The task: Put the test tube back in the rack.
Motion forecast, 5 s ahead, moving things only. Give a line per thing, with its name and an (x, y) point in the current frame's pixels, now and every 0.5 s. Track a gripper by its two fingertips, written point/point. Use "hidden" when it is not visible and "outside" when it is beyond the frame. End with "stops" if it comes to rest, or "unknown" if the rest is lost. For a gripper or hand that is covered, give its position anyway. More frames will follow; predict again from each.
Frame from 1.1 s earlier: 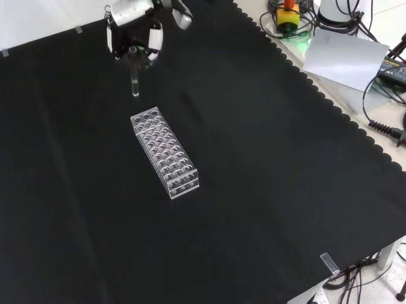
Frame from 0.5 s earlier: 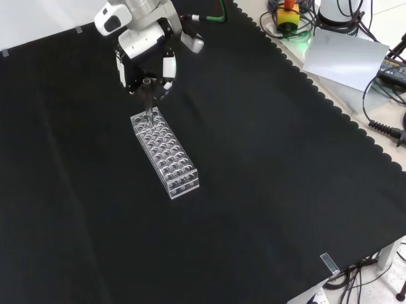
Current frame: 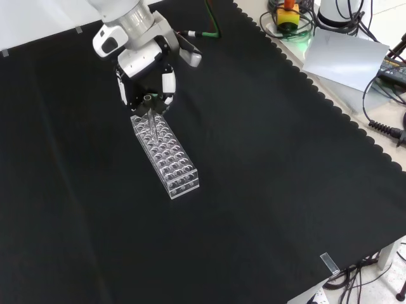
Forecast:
clear glass test tube: (152, 120) (150, 130) (153, 139) (154, 142) (155, 142) (155, 141) (155, 141) (155, 141) (156, 142) (157, 144) (157, 147)
robot gripper: (143, 111)/(157, 108) (140, 123)/(154, 119) (143, 133)/(157, 129) (145, 135)/(159, 131) (146, 135)/(160, 132) (146, 135)/(160, 131) (146, 134)/(160, 131) (146, 135)/(160, 131) (147, 136)/(161, 132) (147, 138)/(161, 134) (147, 142)/(161, 137)

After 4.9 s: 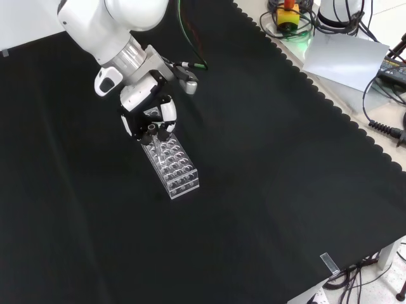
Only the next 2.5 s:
clear glass test tube: (157, 146) (157, 152) (159, 156) (161, 158) (163, 160) (165, 162)
robot gripper: (147, 141)/(161, 136) (147, 147)/(161, 143) (149, 151)/(163, 146) (150, 153)/(165, 147) (148, 156)/(167, 148) (147, 159)/(168, 149)

